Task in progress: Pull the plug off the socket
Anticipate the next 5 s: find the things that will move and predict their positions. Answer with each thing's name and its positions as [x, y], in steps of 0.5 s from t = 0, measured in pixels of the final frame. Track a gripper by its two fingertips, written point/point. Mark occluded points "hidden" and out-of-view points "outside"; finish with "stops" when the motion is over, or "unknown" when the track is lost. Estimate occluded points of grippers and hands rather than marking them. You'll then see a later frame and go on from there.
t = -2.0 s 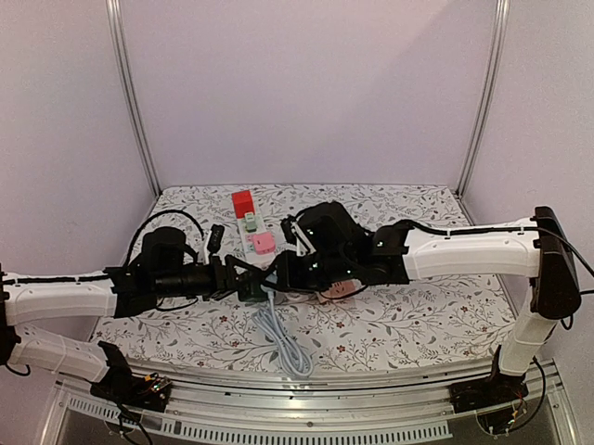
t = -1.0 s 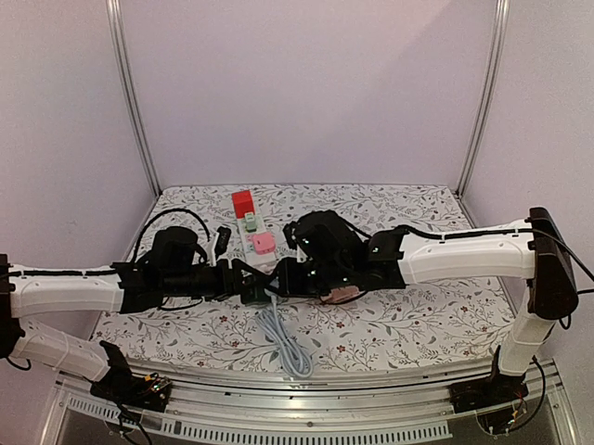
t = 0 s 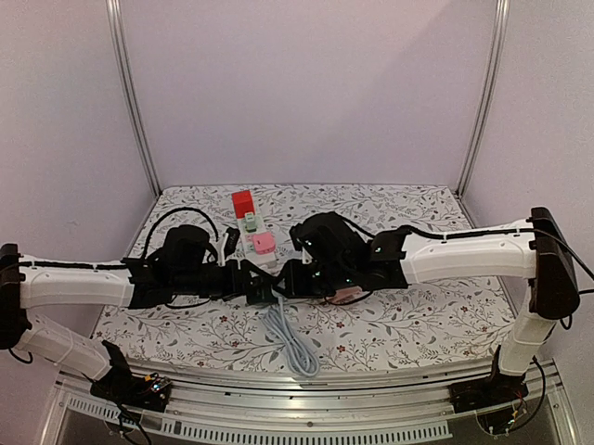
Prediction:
dark green cube socket: [260, 290] [259, 292] [258, 287] [258, 286] [259, 285] [262, 283] [260, 284] [254, 281] stops
robot's left gripper: [256, 284]/[271, 278] [255, 286]/[269, 280] [255, 283]/[270, 277] [255, 280]/[269, 273] [256, 280]/[272, 277] [260, 276]/[279, 274] [249, 274]/[265, 267] [249, 276]/[264, 267] [246, 276]/[261, 268] stops
robot's right gripper: [277, 285]/[288, 286] [275, 287]/[285, 289] [272, 287]/[284, 289] [269, 289]/[282, 292] [272, 291]/[283, 293] [280, 289]/[291, 290] [285, 288]/[306, 289] [274, 306]/[291, 303] [269, 303]/[270, 303] stops

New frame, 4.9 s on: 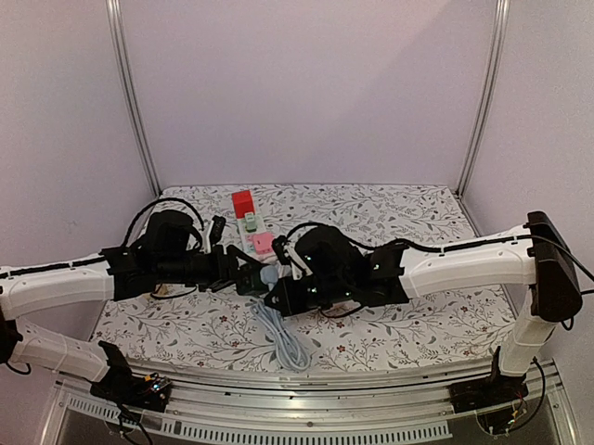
dark green cube socket: [251, 280] [252, 282] [252, 279] [252, 277] [251, 275] [246, 276] [244, 277] [241, 278] [243, 275] [232, 279] [229, 271]
blue-grey power strip with cord and plug: [280, 320] [281, 321] [282, 321] [285, 320] [284, 319] [280, 318] [277, 319] [274, 320] [281, 316] [291, 310] [300, 306]
pink cube socket: [338, 294] [338, 294] hidden hidden hidden hidden hidden [329, 299] [327, 297] [324, 294] [323, 293]
robot's left gripper: [245, 273]/[259, 265] [246, 276]/[259, 268] [244, 271]/[258, 267] [244, 270]/[260, 267] [243, 267]/[259, 264] [237, 270]/[253, 263] [232, 278]/[247, 270] [230, 272]/[247, 269] [236, 265]/[254, 263] [214, 274]/[234, 272] [215, 267]/[233, 261]
robot's right gripper: [269, 300]/[269, 300] [270, 302]/[271, 302] [271, 302]/[271, 301] [273, 300]/[274, 300] [274, 297]/[274, 297] [267, 298]/[268, 298] [261, 303]/[262, 303] [261, 302]/[261, 302] [270, 295]/[271, 295] [284, 283]/[284, 283] [293, 285]/[294, 285]

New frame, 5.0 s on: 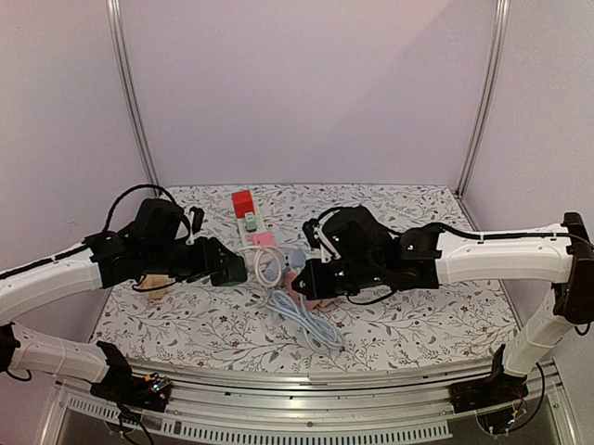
dark green cube socket: [229, 270] [241, 246] [244, 246] [242, 247] [235, 250] [228, 264] [225, 270] [229, 272] [256, 281] [276, 293] [280, 296]
blue-grey power strip with cord and plug: [301, 306] [313, 293] [320, 287] [347, 276] [405, 257] [408, 263] [394, 268] stops
round pink socket with cord and plug: [302, 292] [302, 294] [303, 295] [304, 295] [302, 294] [301, 295] [301, 295] [302, 295] [312, 303] [329, 312] [335, 314]
pink cube socket: [323, 293] [325, 294] [326, 298] [326, 300] [325, 295] [323, 291] [323, 291] [324, 291] [332, 296] [352, 306] [359, 310]
white cube socket: hidden [309, 276] [313, 280] [314, 280] [311, 276] [305, 275] [304, 274] [305, 274] [313, 280] [336, 291] [345, 295]
robot's left gripper: [216, 265]/[234, 258] [229, 242]/[246, 232] [236, 243]/[252, 234] [231, 239]/[247, 230] [225, 244]/[240, 237] [219, 258]/[232, 253] [216, 264]/[229, 259] [222, 264]/[234, 261] [250, 268]/[263, 273] [273, 279]/[286, 288] [274, 280]/[287, 289]
robot's right gripper: [295, 285]/[295, 285] [307, 268]/[308, 268] [318, 247]/[319, 247] [351, 224]/[352, 224] [426, 198]/[427, 198] [438, 229]/[439, 229] [429, 247]/[433, 248] [419, 236]/[439, 245] [368, 232]/[389, 235] [314, 275]/[328, 274] [289, 286]/[297, 286]

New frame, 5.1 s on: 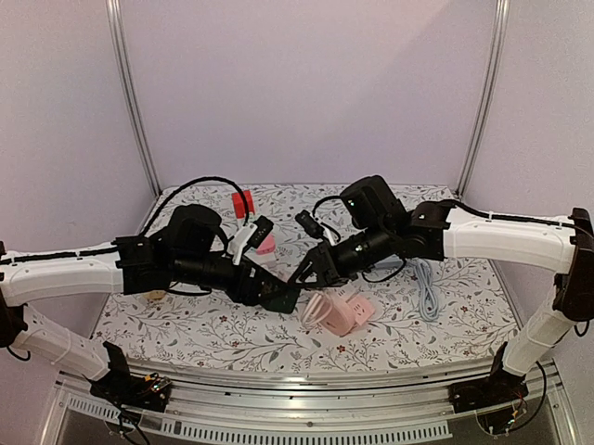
dark green cube socket: [280, 296] [279, 296] [289, 275] [289, 254] [287, 253] [281, 258] [280, 255] [280, 253] [280, 252] [275, 255] [269, 261]
round pink socket with cord and plug: [335, 314] [337, 314] [341, 313] [340, 313] [336, 319] [329, 328] stops
pink cube socket: [359, 311] [362, 312] [364, 322] [364, 326] [361, 329] [356, 335] [351, 339] stops
white cube socket: [345, 295] [347, 296] [357, 298] [360, 301] [354, 304] [346, 311] stops
robot's left gripper: [274, 280]/[287, 289] [272, 280]/[286, 289] [252, 259]/[279, 259] [250, 267]/[271, 244] [263, 270]/[281, 247] [269, 268]/[287, 245] [273, 264]/[285, 245] [274, 262]/[284, 246] [271, 261]/[283, 249] [269, 260]/[281, 249] [262, 268]/[273, 255]
robot's right gripper: [289, 287]/[297, 287] [293, 288]/[295, 288] [302, 279]/[303, 279] [305, 251]/[306, 251] [305, 252]/[306, 252] [299, 256]/[300, 256] [298, 255]/[299, 254] [298, 254]/[299, 254] [300, 255]/[301, 255] [298, 256]/[299, 256] [290, 265]/[290, 264]

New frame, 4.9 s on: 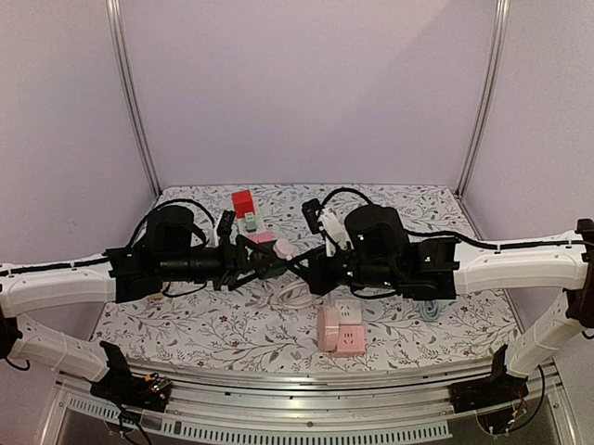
dark green cube socket: [269, 261] [266, 263] [264, 258] [258, 258] [248, 260] [251, 267] [254, 267] [254, 268] stops
robot's left gripper: [263, 267]/[273, 254] [258, 271]/[269, 259] [254, 263]/[267, 258] [254, 260]/[268, 257] [239, 267]/[255, 263] [243, 272]/[259, 272] [246, 272]/[262, 273] stops
robot's right gripper: [290, 264]/[291, 263] [287, 268]/[288, 268] [284, 267]/[285, 266] [286, 266]/[287, 265] [278, 268]/[302, 264] [263, 253]/[289, 251] [264, 271]/[285, 270] [264, 262]/[281, 263] [263, 262]/[275, 263] [264, 266]/[275, 266] [264, 267]/[274, 265]

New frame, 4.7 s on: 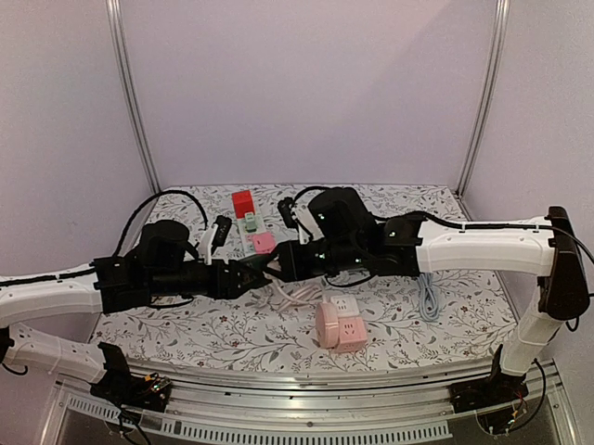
dark green cube socket: [255, 271] [261, 269] [264, 269] [262, 268] [260, 267] [261, 265] [253, 261] [246, 256] [247, 254] stops
robot's left gripper: [247, 276]/[262, 277] [246, 274]/[262, 275] [255, 270]/[275, 272] [250, 276]/[267, 278] [251, 272]/[267, 273] [250, 267]/[267, 269] [239, 266]/[256, 264] [235, 263]/[251, 258] [238, 262]/[252, 255] [236, 258]/[251, 255] [237, 256]/[252, 252]
robot's right gripper: [263, 267]/[274, 266] [265, 265]/[277, 265] [277, 264]/[289, 265] [273, 268]/[284, 268] [273, 262]/[284, 260] [274, 260]/[285, 260] [278, 246]/[301, 245] [277, 270]/[297, 264] [264, 276]/[267, 274] [267, 271]/[267, 271] [268, 270]/[268, 269]

